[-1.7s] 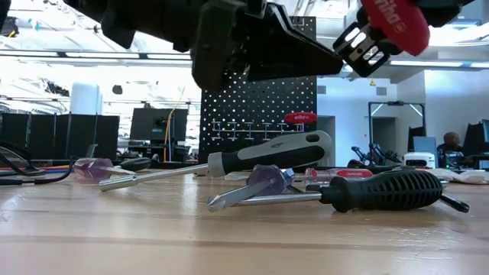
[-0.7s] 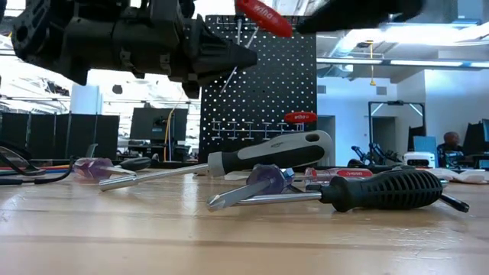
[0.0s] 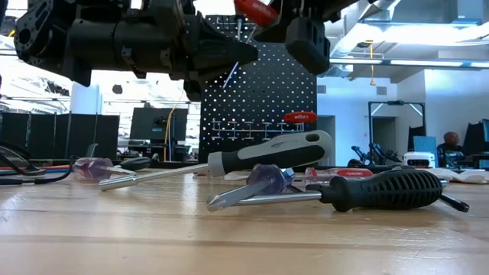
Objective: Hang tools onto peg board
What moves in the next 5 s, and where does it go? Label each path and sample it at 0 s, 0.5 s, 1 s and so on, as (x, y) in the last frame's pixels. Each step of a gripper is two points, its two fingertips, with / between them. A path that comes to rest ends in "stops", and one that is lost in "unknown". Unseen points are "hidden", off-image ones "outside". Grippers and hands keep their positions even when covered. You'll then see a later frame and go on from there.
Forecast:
red T-handle hex key: (252, 31) (263, 53) (274, 76) (283, 82) (287, 94) (288, 100) (289, 104) (287, 116) (283, 128) stops
robot's left gripper: (256, 57)/(256, 57) (249, 88)/(251, 85) (220, 109)/(225, 106) (219, 109)/(225, 106) (220, 108)/(226, 105) (220, 108)/(226, 105) (220, 108)/(226, 105) (220, 108)/(226, 105) (220, 108)/(226, 105) (218, 96)/(221, 95) (164, 92)/(160, 94)
robot's right gripper: (258, 37)/(261, 21) (268, 41)/(269, 30) (284, 73)/(285, 65) (294, 81)/(295, 74) (294, 92)/(295, 85) (291, 98)/(292, 85) (291, 102)/(293, 90) (292, 95)/(293, 89) (292, 95)/(292, 94) (290, 69)/(291, 64) (334, 97)/(329, 99)

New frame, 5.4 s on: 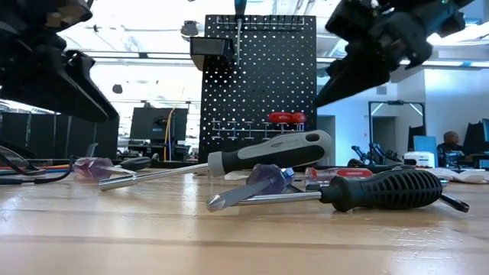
clear and red flathead screwdriver: (101, 170) (101, 170) (107, 165) (123, 152) (134, 141) (134, 141) (134, 149) (157, 164) (163, 161) stops
robot's left gripper: (118, 116)/(110, 119) (112, 141)/(95, 148) (140, 174)/(126, 188) (155, 178)/(154, 179) (202, 139)/(201, 140) (203, 138)/(202, 139) (205, 136)/(204, 137) (158, 148)/(148, 160) (133, 170)/(120, 184) (131, 177)/(122, 185) (134, 170)/(124, 177)
robot's right gripper: (321, 101)/(315, 104) (334, 90)/(325, 93) (329, 83)/(321, 88) (324, 70)/(317, 78) (248, 113)/(246, 115) (209, 141)/(210, 130) (210, 134)/(210, 133) (237, 161)/(237, 161) (245, 153)/(245, 153) (246, 154)/(246, 151) (236, 149)/(235, 146)

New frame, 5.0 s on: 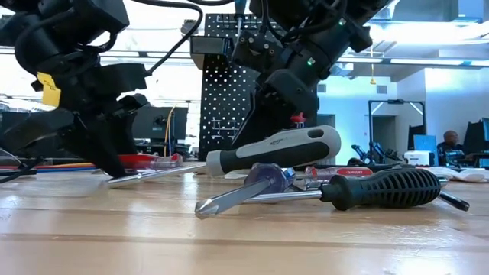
clear and red flathead screwdriver: (163, 163) (165, 161) (177, 159) (207, 96) (241, 5) hidden hidden hidden hidden (254, 11) (253, 16)
robot's left gripper: (134, 170)/(124, 177) (138, 168)/(129, 175) (138, 162)/(126, 173) (129, 105)/(123, 113) (145, 74)/(144, 77) (157, 76)/(157, 81) stops
robot's right gripper: (236, 149)/(235, 146) (237, 178)/(236, 174) (236, 173)/(236, 173) (245, 118)/(246, 118) outside outside/(252, 1) (248, 14)/(248, 15) (246, 25)/(247, 26) (249, 25)/(250, 26) (244, 44)/(245, 45) (236, 63)/(242, 67)

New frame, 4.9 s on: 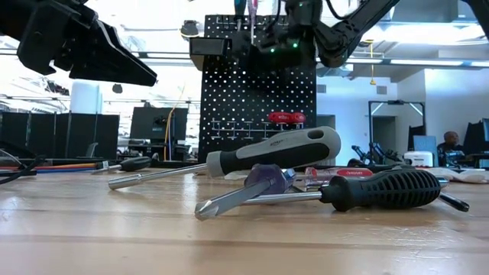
gray and black nut driver: (244, 157) (244, 157) (244, 157) (244, 157) (244, 157) (244, 157) (269, 102) hidden hidden hidden hidden
robot's left gripper: (157, 77)/(156, 82) (157, 78)/(156, 82) (157, 78)/(156, 82) (156, 79)/(155, 83) (150, 136)/(131, 146) (164, 191)/(143, 197) (182, 164)/(180, 164) outside outside (289, 1)/(289, 1) (296, 128)/(303, 129)
robot's right gripper: (237, 64)/(241, 67) (233, 59)/(243, 63) (243, 70)/(249, 70) (241, 55)/(242, 55) (315, 78)/(299, 87) (338, 53)/(318, 65) (381, 63)/(357, 70) outside outside (413, 69)/(399, 72) (394, 108)/(384, 108)

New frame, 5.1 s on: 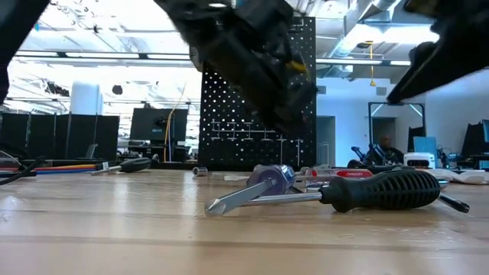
gray and black nut driver: hidden (313, 170) (319, 170) (333, 134) (336, 56) (299, 9) (275, 2) (276, 2) (277, 1) hidden hidden
robot's left gripper: (294, 137)/(304, 139) (284, 169)/(292, 172) (288, 179)/(288, 179) (306, 136)/(306, 136) (315, 75)/(315, 75) (280, 10)/(280, 10) (265, 10)/(265, 10) (271, 5)/(271, 5) outside outside outside
robot's right gripper: (404, 93)/(391, 98) (447, 38)/(419, 57) (444, 38)/(418, 56) (466, 27)/(430, 50) outside/(445, 43) (464, 17)/(430, 42) (456, 18)/(425, 42) (458, 17)/(426, 41) (459, 17)/(426, 41) (459, 16)/(426, 41) (418, 9)/(404, 26)

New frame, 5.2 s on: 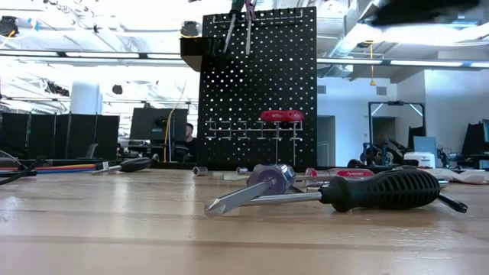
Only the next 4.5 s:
gray and black nut driver: hidden (261, 0) (261, 0) (261, 0) (261, 1) (263, 5) (264, 7) (263, 17) stops
robot's left gripper: outside outside outside outside (222, 37)/(232, 37) (197, 39)/(207, 40) (197, 39)/(207, 40) (197, 38)/(207, 39) (175, 28)/(184, 29) (138, 83)/(147, 86)
robot's right gripper: (374, 10)/(369, 18) outside outside outside outside outside outside outside outside outside/(325, 9)

